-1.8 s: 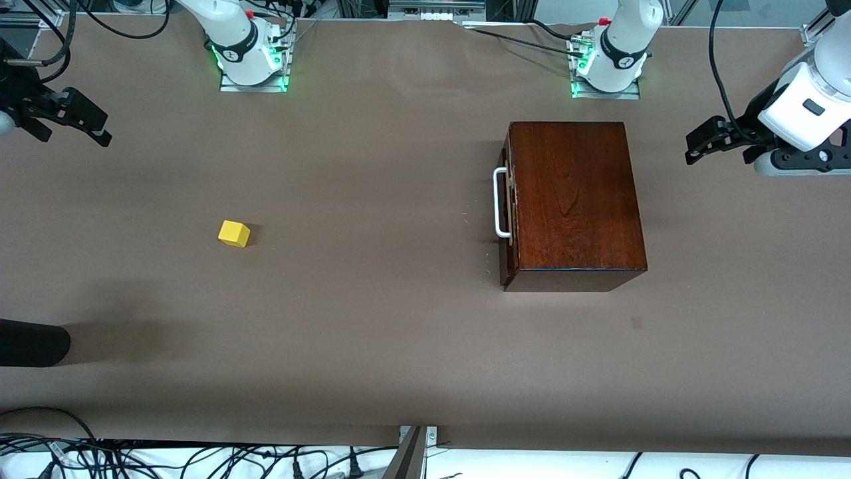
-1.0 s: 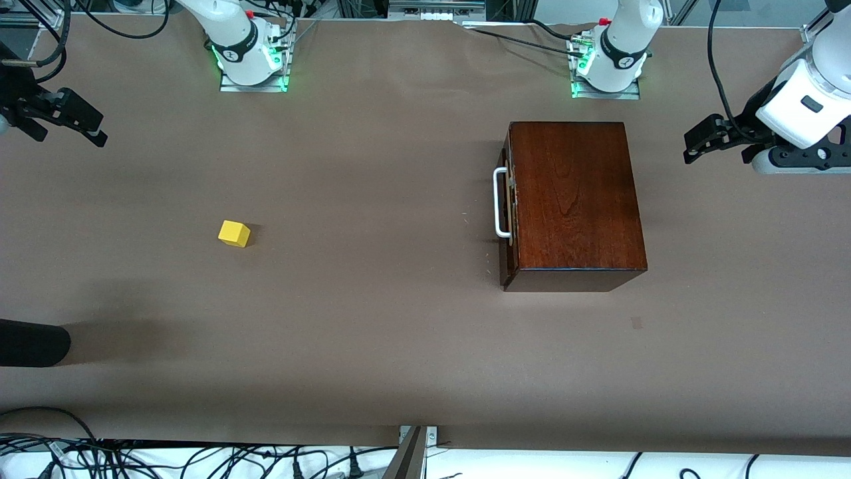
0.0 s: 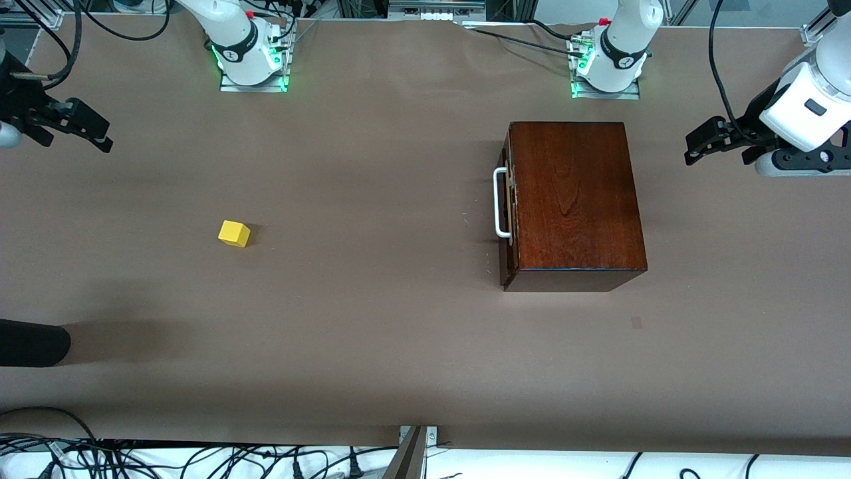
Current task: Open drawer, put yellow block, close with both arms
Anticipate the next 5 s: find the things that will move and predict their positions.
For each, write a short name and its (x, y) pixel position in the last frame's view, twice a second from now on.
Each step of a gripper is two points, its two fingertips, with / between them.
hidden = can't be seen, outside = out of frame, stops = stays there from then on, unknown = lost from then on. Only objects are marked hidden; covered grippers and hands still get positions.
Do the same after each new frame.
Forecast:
robot's left gripper: (689, 159)/(743, 158) (691, 159)/(744, 158) (691, 159)/(745, 158) (691, 159)/(745, 158) (692, 160)/(745, 158) (692, 160)/(745, 158) (692, 160)/(745, 158) (691, 160)/(745, 159) (689, 162)/(742, 161) (634, 175)/(685, 175) (516, 171)/(565, 168)
robot's right gripper: (53, 143)/(107, 148) (80, 154)/(131, 159) (105, 166)/(152, 170) (115, 171)/(162, 175) (125, 180)/(171, 183) (123, 187)/(170, 190) (123, 187)/(169, 190) (126, 189)/(172, 191) stops

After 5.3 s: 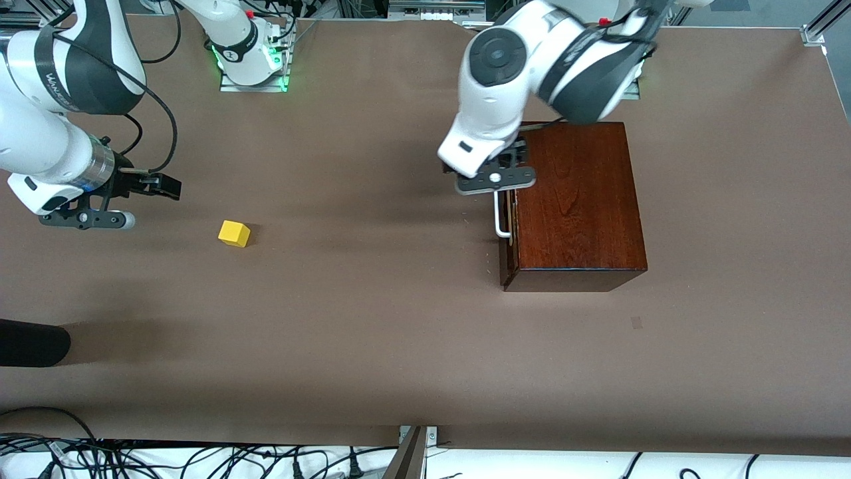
wooden drawer with white handle: (561, 204) (561, 204) (561, 204) (561, 204) (561, 204) (561, 204) (561, 204) (561, 204) (555, 204) (537, 204) (520, 204)
robot's left gripper: (460, 174)/(504, 168) (449, 191)/(487, 185) (455, 200)/(492, 194) (457, 208)/(494, 203) (460, 208)/(497, 204) (463, 209)/(500, 204) (465, 208)/(502, 203) (461, 207)/(497, 201) (455, 205)/(492, 200) (437, 200)/(473, 196) (420, 200)/(456, 195)

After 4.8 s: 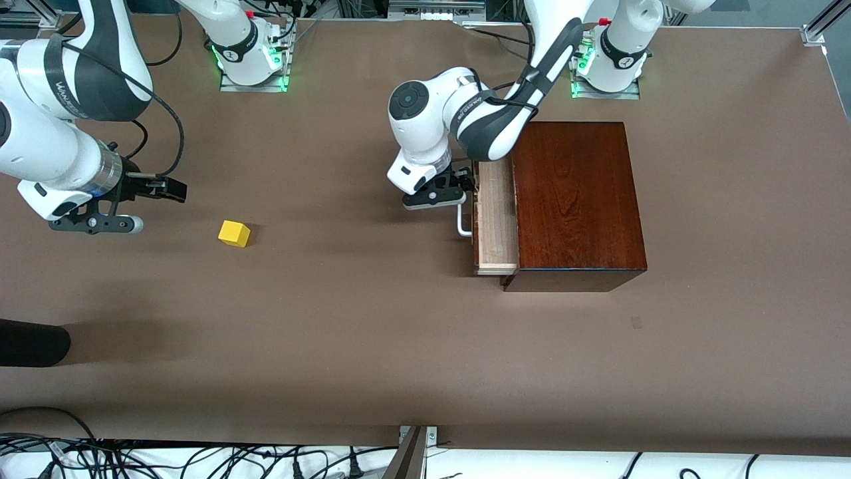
wooden drawer with white handle: (525, 204) (513, 204) (504, 204) stops
robot's left gripper: (426, 200)/(462, 195) (414, 200)/(449, 195) (406, 200)/(441, 195) (405, 200)/(441, 195) (404, 192)/(440, 186) (406, 175)/(445, 168) (458, 167)/(503, 153) (558, 162)/(610, 151) (664, 159)/(720, 155) (702, 158)/(757, 156) (706, 156)/(761, 155)
robot's right gripper: (135, 196)/(180, 198) (135, 196)/(181, 198) (136, 194)/(181, 196) (135, 194)/(181, 196) (134, 196)/(179, 197) (135, 196)/(180, 196) (136, 194)/(181, 194) (147, 200)/(190, 201) (173, 218)/(213, 217) (195, 230)/(232, 229) (207, 234)/(242, 233)

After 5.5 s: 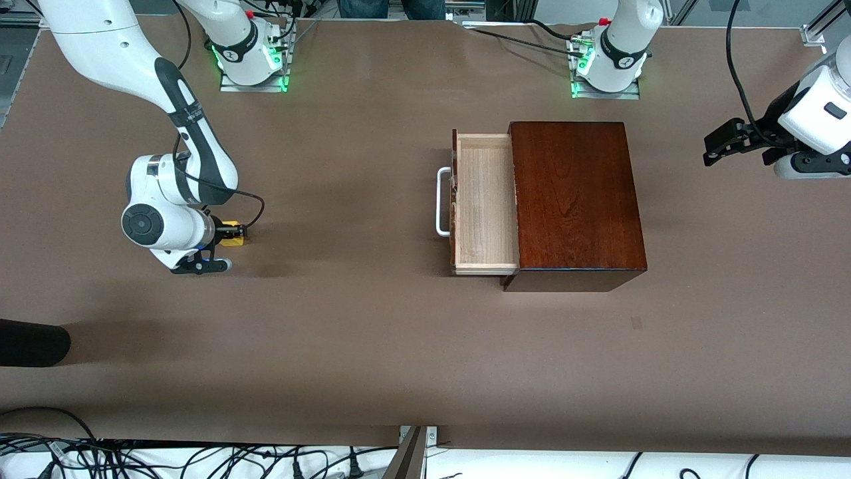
yellow block: (231, 234) (228, 232) (213, 203) (269, 197) (375, 203) (434, 212) (459, 207) (483, 201) stops
robot's right gripper: (219, 234)/(240, 233) (217, 231)/(238, 231) (201, 202)/(225, 204) (255, 195)/(280, 200) (361, 195)/(383, 205) (427, 202)/(444, 218) (457, 199)/(468, 219) (483, 193)/(490, 213) (487, 194)/(490, 215) (488, 195)/(491, 215) (485, 186)/(491, 221)

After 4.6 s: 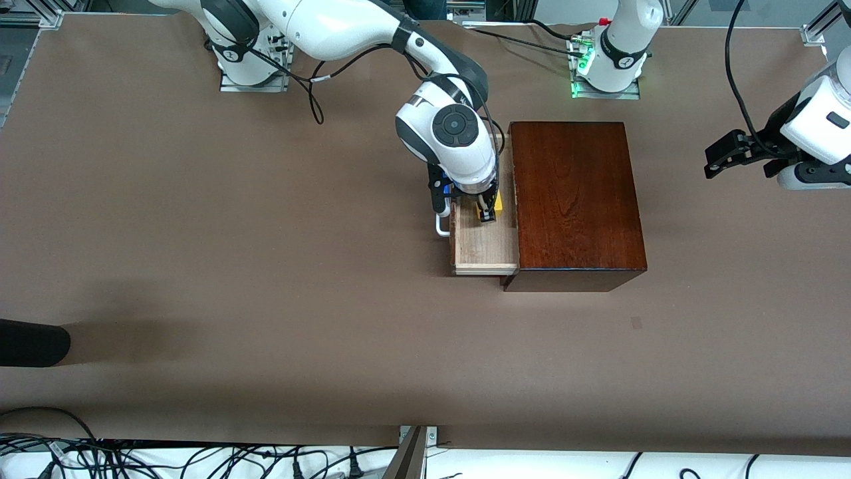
robot's left gripper: (709, 172)/(765, 171) (709, 172)/(765, 171) (708, 172)/(763, 171) (701, 172)/(756, 171) (647, 164)/(703, 161) (538, 160)/(587, 147) (449, 171)/(488, 147) (410, 189)/(435, 158) (408, 190)/(424, 165) (420, 186)/(421, 184) (429, 196)/(430, 196)
robot's right gripper: (488, 194)/(491, 216) (485, 187)/(490, 222) (470, 183)/(477, 220) (411, 179)/(426, 219) (330, 195)/(355, 233) (204, 191)/(237, 224) (119, 190)/(164, 209) (87, 175)/(138, 179) (72, 168)/(121, 164) (86, 166)/(138, 160) (101, 172)/(152, 163)

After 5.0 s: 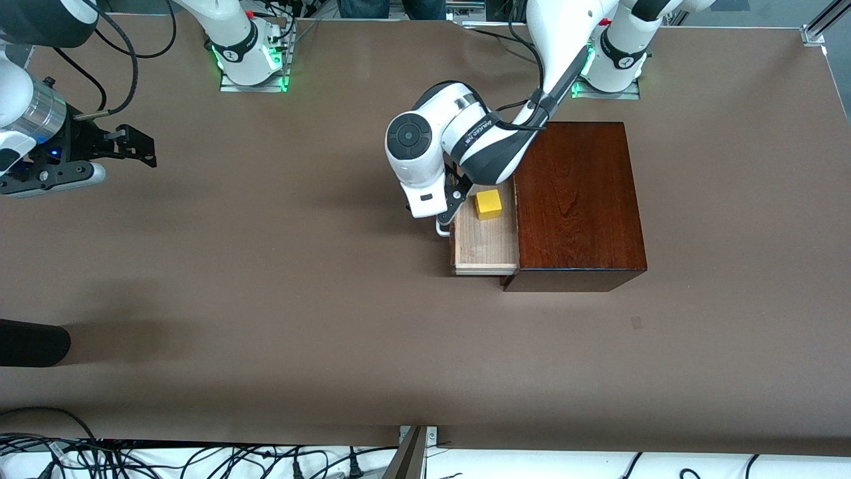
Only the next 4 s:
wooden drawer with white handle: (504, 204) (514, 205) (531, 204) (548, 204) (561, 204) stops
robot's left gripper: (429, 196)/(430, 196) (438, 200)/(438, 200) (475, 203)/(475, 203) (488, 206)/(489, 206) (467, 194)/(484, 178) (524, 193)/(564, 170) (605, 176)/(655, 162) (661, 171)/(715, 167) (685, 159)/(740, 157)
robot's right gripper: (101, 172)/(151, 163) (86, 165)/(138, 154) (89, 165)/(140, 153) (87, 165)/(138, 153) (75, 161)/(129, 150) (71, 159)/(124, 149) (69, 159)/(121, 152) (77, 160)/(129, 151) (82, 157)/(133, 148)

